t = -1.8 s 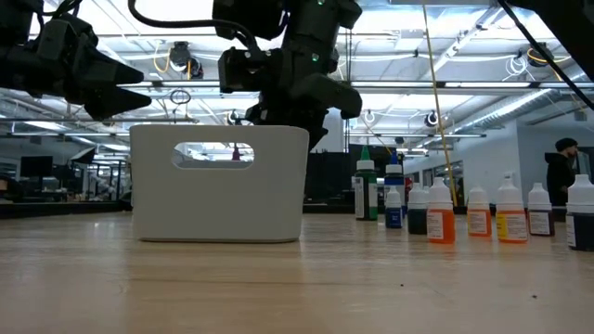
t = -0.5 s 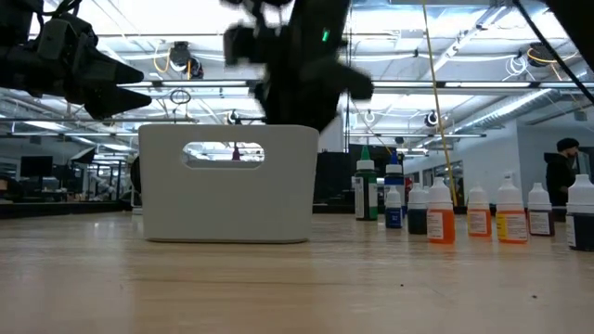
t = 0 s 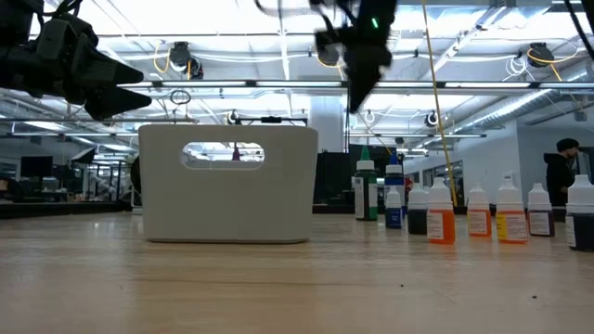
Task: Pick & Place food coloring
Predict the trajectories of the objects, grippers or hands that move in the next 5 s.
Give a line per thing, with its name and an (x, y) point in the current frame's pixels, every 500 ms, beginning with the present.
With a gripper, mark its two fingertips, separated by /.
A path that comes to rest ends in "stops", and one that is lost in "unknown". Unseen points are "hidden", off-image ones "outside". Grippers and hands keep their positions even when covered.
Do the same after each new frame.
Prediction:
green food coloring bottle: (366, 186) (366, 186) (370, 186) (364, 186) (363, 186) (363, 186) (362, 186) (399, 164) (461, 126) hidden hidden
robot's right gripper: (356, 118)/(355, 115) (362, 137)/(362, 138) (360, 162)/(358, 160) (352, 148)/(351, 145) (357, 158)/(356, 157) (360, 167)/(359, 166) (362, 174)/(360, 172) (368, 176)/(367, 175) (421, 114)/(419, 116) (578, 99)/(575, 103) outside

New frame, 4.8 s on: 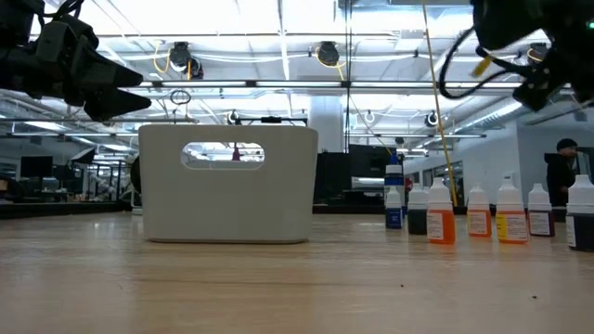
green food coloring bottle: hidden hidden hidden (542, 186) (545, 164) (549, 185) (553, 186) (549, 187) (540, 193) (562, 177) (549, 196)
robot's right gripper: outside outside outside (482, 167)/(485, 164) (533, 149)/(534, 143) (543, 181)/(543, 174) (531, 184)/(531, 178) (526, 186)/(525, 180) (487, 183)/(488, 179) (537, 181)/(538, 177) (531, 196)/(533, 190)

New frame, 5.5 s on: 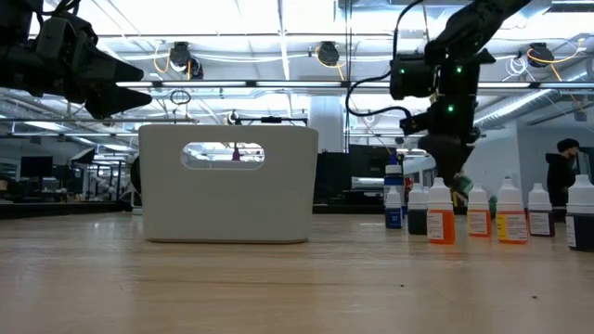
green food coloring bottle: (470, 193) (472, 194) (474, 194) (472, 196) (460, 188) (433, 159) (392, 120) (352, 80) (308, 60) (260, 72) (221, 109)
robot's right gripper: (449, 184)/(452, 181) (453, 169)/(456, 164) (450, 169)/(455, 165) (476, 204)/(481, 200) (425, 184)/(430, 182) (384, 125)/(388, 125) (332, 28)/(329, 34) (292, 55)/(291, 58) outside/(293, 11) (266, 5)/(261, 17) (183, 77)/(184, 83)

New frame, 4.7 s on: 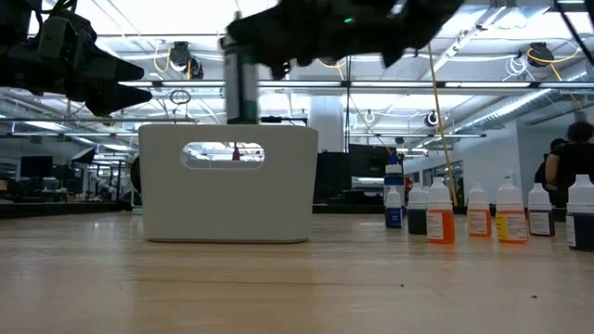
green food coloring bottle: (241, 76) (207, 132) (209, 161) (215, 174) (220, 182) stops
robot's right gripper: (222, 32)/(219, 42) (185, 98)/(186, 103) (190, 120)/(192, 124) (187, 139)/(189, 142) (187, 144)/(193, 148) (206, 52)/(208, 60) (369, 72)/(377, 73) (402, 164)/(414, 164) (397, 194)/(411, 195) (399, 195)/(414, 196) (401, 213)/(417, 214)

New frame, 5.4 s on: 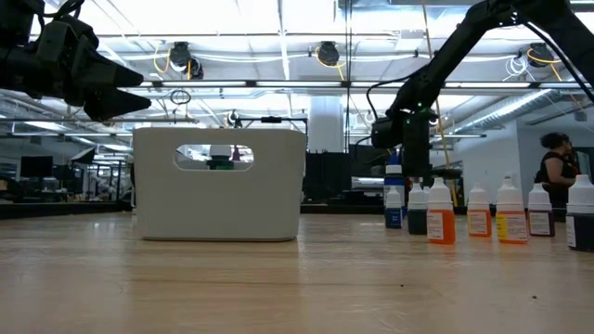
robot's right gripper: (411, 212)/(426, 212) (424, 212)/(439, 210) (415, 212)/(430, 211) (420, 212)/(435, 210) (418, 211)/(431, 210) (421, 210)/(430, 207) (416, 210)/(423, 207) (419, 211)/(425, 209) (414, 211)/(421, 209) (411, 215)/(418, 213) (416, 214)/(418, 214)

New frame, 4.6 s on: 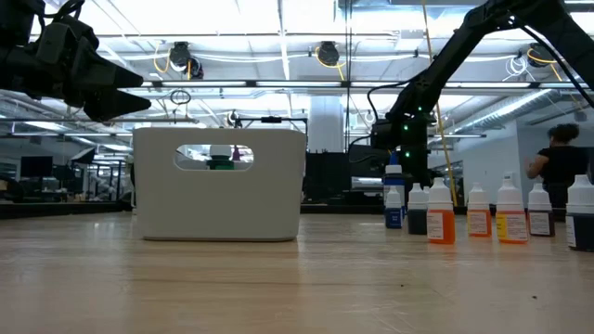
small red food coloring bottle: hidden hidden hidden hidden (282, 48) (275, 51) (273, 54) (273, 53) (274, 53) (274, 55) (269, 53)
robot's left gripper: (154, 104)/(147, 82) (154, 104)/(147, 82) (156, 86)/(150, 60) (155, 91)/(153, 65) (176, 86)/(171, 56) (238, 75)/(229, 51) (278, 44)/(265, 16) (290, 49)/(279, 19) (290, 40)/(283, 28) (289, 53)/(287, 47) (284, 47)/(281, 43)
robot's right gripper: (413, 215)/(420, 213) (416, 214)/(418, 214) (392, 152)/(393, 152) (330, 48)/(330, 50) (283, 53)/(283, 55) (268, 62)/(268, 64) stops

